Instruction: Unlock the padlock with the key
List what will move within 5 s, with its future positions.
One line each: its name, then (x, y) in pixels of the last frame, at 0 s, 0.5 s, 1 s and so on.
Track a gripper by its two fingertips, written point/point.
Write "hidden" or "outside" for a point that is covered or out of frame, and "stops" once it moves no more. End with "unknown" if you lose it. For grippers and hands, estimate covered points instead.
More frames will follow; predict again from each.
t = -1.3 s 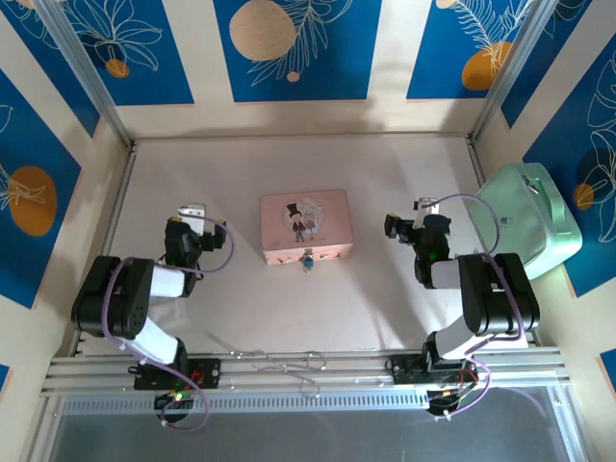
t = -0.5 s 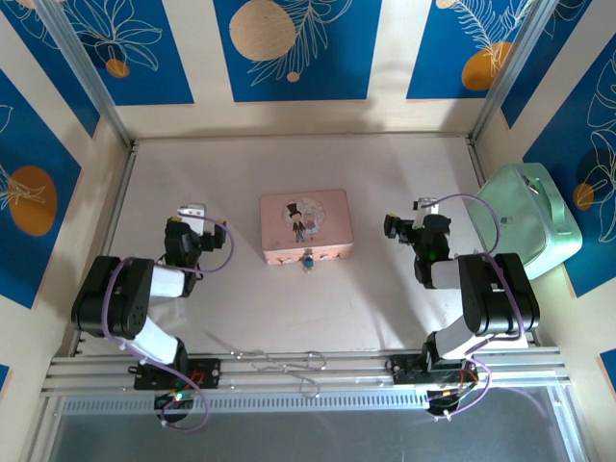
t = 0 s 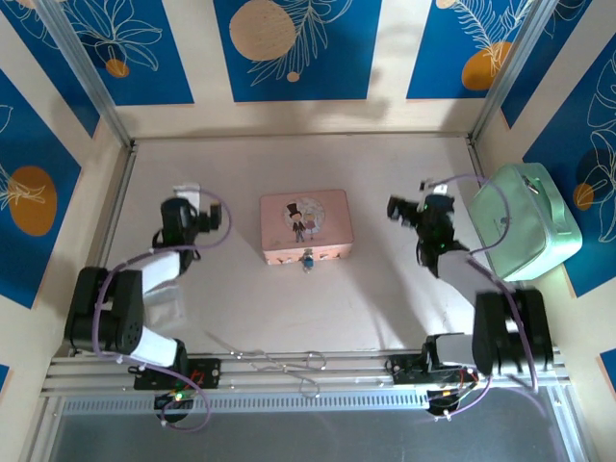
robot's left gripper: (178, 205)/(212, 205) (242, 209)/(270, 208) (251, 242)/(274, 238) (257, 253)/(277, 247) (262, 259)/(277, 253) (262, 258)/(276, 252) (263, 258)/(277, 251) (263, 259)/(276, 253) (262, 264)/(275, 258) (275, 277)/(282, 274) (289, 289)/(298, 287)
robot's right gripper: (399, 200)/(432, 205) (355, 228)/(387, 235) (311, 275)/(341, 270) (303, 266)/(327, 264) (299, 263)/(320, 261) (297, 259)/(315, 258) (301, 260)/(316, 258) (304, 260)/(313, 259) (304, 262)/(311, 261) (304, 268)/(310, 268) (306, 271)/(312, 271)

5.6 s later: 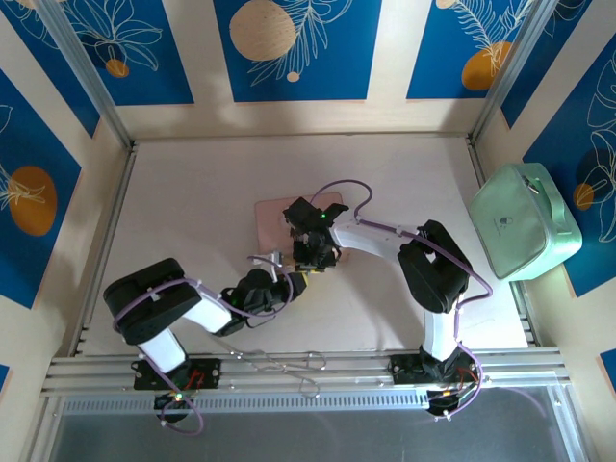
robot's right gripper: (304, 270)/(310, 270) (303, 268)/(309, 269) (298, 269)/(316, 270) (297, 266)/(316, 266) (300, 266)/(318, 265) (302, 267)/(312, 267) (305, 268)/(310, 268) (305, 270)/(310, 271) (305, 270)/(310, 271) (299, 270)/(320, 273) (307, 268)/(323, 271)

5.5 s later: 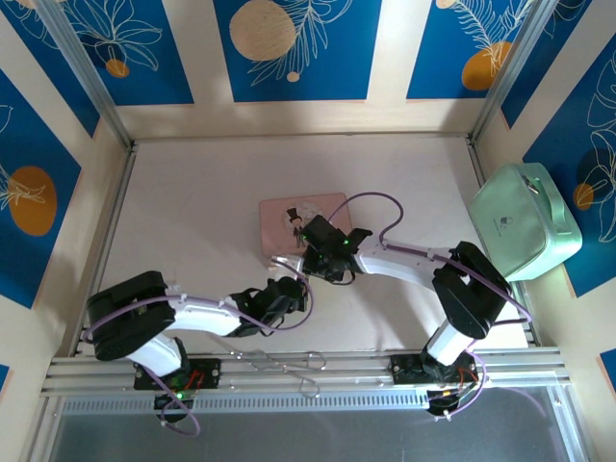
robot's left gripper: (304, 278)/(304, 278) (305, 278)/(305, 278) (304, 278)/(304, 278) (296, 278)/(308, 281) (278, 274)/(293, 275) (286, 283)/(297, 278) (297, 285)/(304, 278) (294, 284)/(299, 277) (296, 283)/(298, 279) (298, 279)/(298, 279) (298, 279)/(299, 279)
robot's right gripper: (309, 267)/(321, 270) (310, 267)/(319, 270) (312, 268)/(317, 269) (314, 270)/(315, 270) (313, 270)/(314, 270) (312, 274)/(312, 274) (311, 274)/(311, 274) (309, 273)/(309, 273) (307, 271)/(307, 271) (308, 269)/(308, 269) (306, 274)/(319, 281)

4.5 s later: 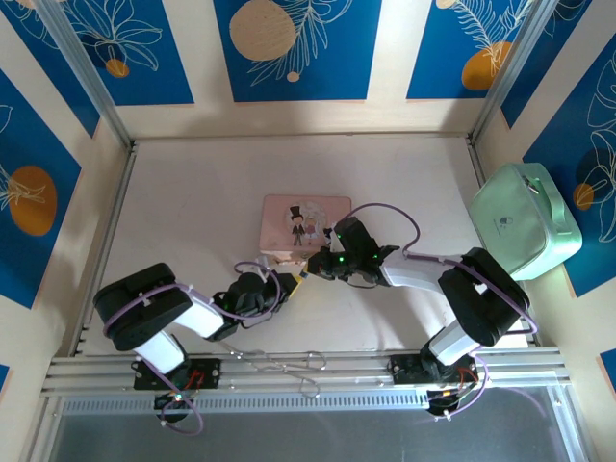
robot's left gripper: (298, 279)/(298, 279) (298, 279)/(299, 279) (300, 278)/(300, 278) (300, 277)/(300, 277) (300, 277)/(300, 277) (300, 277)/(300, 277) (300, 277)/(300, 277) (300, 277)/(300, 277) (298, 280)/(301, 274) (252, 238)/(273, 228) (235, 233)/(260, 228)
robot's right gripper: (308, 269)/(308, 269) (306, 274)/(319, 281) (299, 273)/(313, 278) (311, 270)/(321, 276) (307, 271)/(314, 277) (306, 268)/(311, 273) stops

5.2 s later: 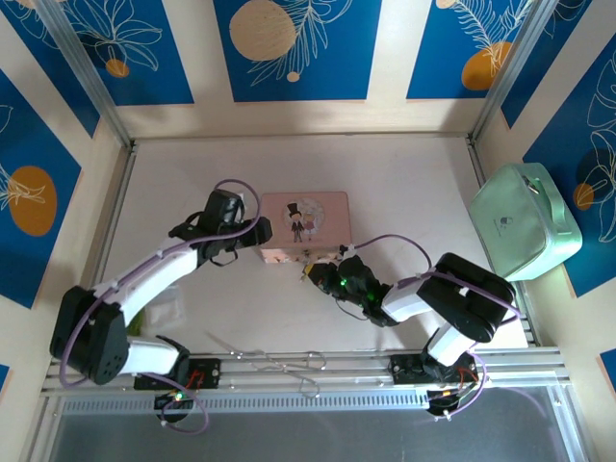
robot's left gripper: (245, 234)/(266, 230) (255, 243)/(273, 239) (258, 246)/(274, 241) (260, 246)/(274, 242) stops

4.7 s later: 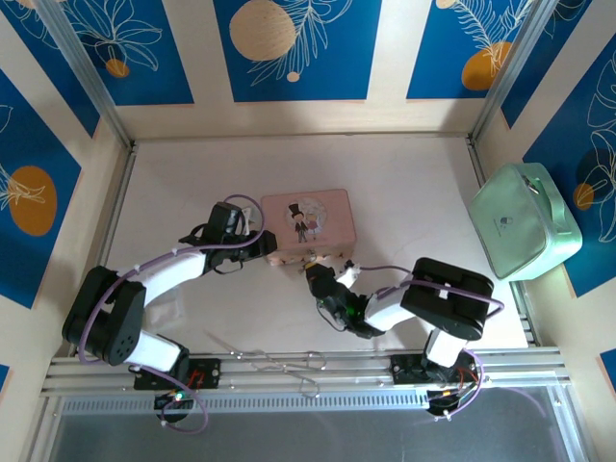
small blue padlock: (309, 266) (309, 263) (310, 263) (310, 261) (310, 260) (311, 259) (314, 256) stops
small metal key: (301, 270) (304, 269) (305, 269) (305, 267) (303, 265) (304, 263) (307, 259) stops
robot's left gripper: (263, 248)/(274, 245) (263, 248)/(274, 244) (263, 248)/(274, 245) (263, 248)/(273, 244) (263, 248)/(273, 244) (264, 248)/(274, 245) (264, 248)/(274, 245) (261, 254)/(275, 249) (270, 254)/(288, 248) (268, 252)/(287, 244) (271, 251)/(286, 242)

